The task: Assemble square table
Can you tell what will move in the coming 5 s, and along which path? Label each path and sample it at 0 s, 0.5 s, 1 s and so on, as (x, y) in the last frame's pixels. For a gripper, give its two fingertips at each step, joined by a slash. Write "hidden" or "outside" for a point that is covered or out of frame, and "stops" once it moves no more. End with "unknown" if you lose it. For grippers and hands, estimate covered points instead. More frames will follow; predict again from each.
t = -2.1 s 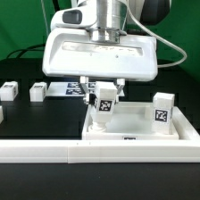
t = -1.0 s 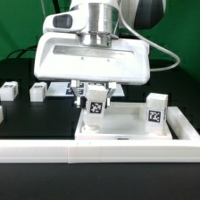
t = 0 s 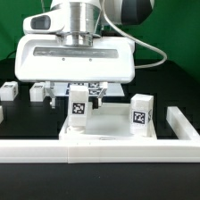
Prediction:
white table leg with tags: (78, 109) (78, 109) (78, 109) (78, 109) (78, 109) (78, 109) (78, 109) (77, 109) (78, 109) (104, 110) (125, 110)
white table leg with tags: (141, 117) (141, 117) (141, 117) (141, 117) (141, 117) (141, 117) (141, 117) (142, 117) (146, 115) (147, 103) (145, 97)
white square tabletop: (108, 125) (108, 125) (108, 125) (108, 125) (108, 125) (108, 125) (108, 125) (109, 125) (112, 124) (109, 122) (109, 122)
gripper: (64, 108)/(88, 108) (55, 101)/(93, 102) (49, 96)/(88, 97) (62, 104)/(100, 100) (61, 105)/(99, 101) (57, 101)/(97, 99) (57, 101)/(95, 99) (67, 102)/(84, 101) (70, 102)/(87, 101) (95, 102)/(110, 103) (118, 102)/(129, 104)

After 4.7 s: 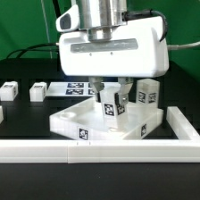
white table leg with tags: (114, 110) (132, 111) (140, 111) (140, 111) (140, 111) (140, 111) (141, 111) (142, 111) (145, 111) (150, 111) (154, 111)
white table leg with tags: (148, 98) (143, 97) (142, 96) (142, 96) (142, 96) (142, 96) (141, 96) (140, 96) (137, 95) stops
white square tabletop: (108, 121) (110, 122) (112, 123) (111, 123) (111, 123) (111, 123) (111, 123) (112, 123) (113, 124) (116, 125) (118, 125)
gripper: (107, 102)/(120, 104) (125, 102)/(134, 104) (131, 102)/(141, 104) (120, 103)/(153, 104) (127, 104)/(165, 103) (122, 105)/(160, 102) (127, 105)/(151, 103) (131, 105)/(148, 103) (137, 104)/(154, 104) (146, 103)/(159, 104) (148, 103)/(158, 105)

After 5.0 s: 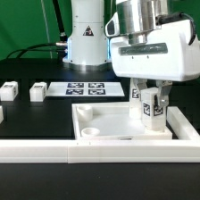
white table leg with tags: (154, 111) (155, 111) (156, 111) (156, 111) (156, 111) (156, 111) (159, 111) (162, 111) (167, 111) stops
white table leg with tags: (137, 94) (137, 94) (137, 94) (137, 94) (137, 94) (137, 94) (141, 94) (145, 94) (148, 94) stops
white square tabletop: (118, 125) (118, 125) (118, 125) (118, 125) (118, 125) (118, 125) (123, 125) (127, 125) (131, 124) stops
gripper: (148, 103)/(158, 105) (138, 103)/(169, 105) (137, 104)/(175, 103) (140, 104)/(176, 100) (140, 104)/(172, 99) (148, 103)/(163, 101) (149, 103)/(166, 102) (156, 102)/(171, 102) (162, 101)/(174, 102) (154, 100)/(181, 102) (149, 102)/(187, 101)

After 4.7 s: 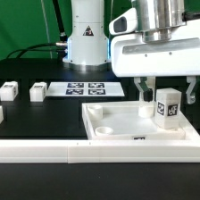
white table leg with tags: (147, 93) (147, 93) (147, 93) (147, 93) (152, 93) (155, 93) stops
white square tabletop: (130, 124) (130, 124) (130, 124) (130, 124) (132, 123) (134, 122) stops
gripper: (150, 101)/(186, 102) (149, 103)/(188, 100) (159, 102)/(192, 99) (163, 102)/(181, 100) (165, 102)/(179, 100) (161, 102)/(178, 101) (159, 101)/(175, 103) (161, 99)/(174, 102) (155, 98)/(184, 102) (152, 98)/(190, 100) (152, 100)/(187, 99)

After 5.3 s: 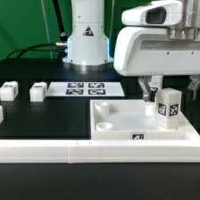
gripper: (153, 100)/(185, 99) (162, 100)/(177, 99) (161, 99)/(178, 100) (161, 99)/(178, 101) (162, 98)/(175, 102) (162, 98)/(171, 102) (159, 96)/(182, 104) (156, 97)/(192, 102) (154, 98)/(192, 100) (151, 100)/(187, 99) (160, 100)/(178, 99)

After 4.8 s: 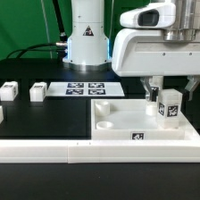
gripper: (154, 100)/(183, 99) (161, 100)/(177, 100) (161, 99)/(178, 101) (162, 98)/(175, 102) (163, 98)/(170, 102) (161, 96)/(175, 104) (155, 97)/(186, 104) (151, 99)/(188, 102) (151, 100)/(189, 100) (156, 101)/(177, 100) (158, 100)/(175, 100)

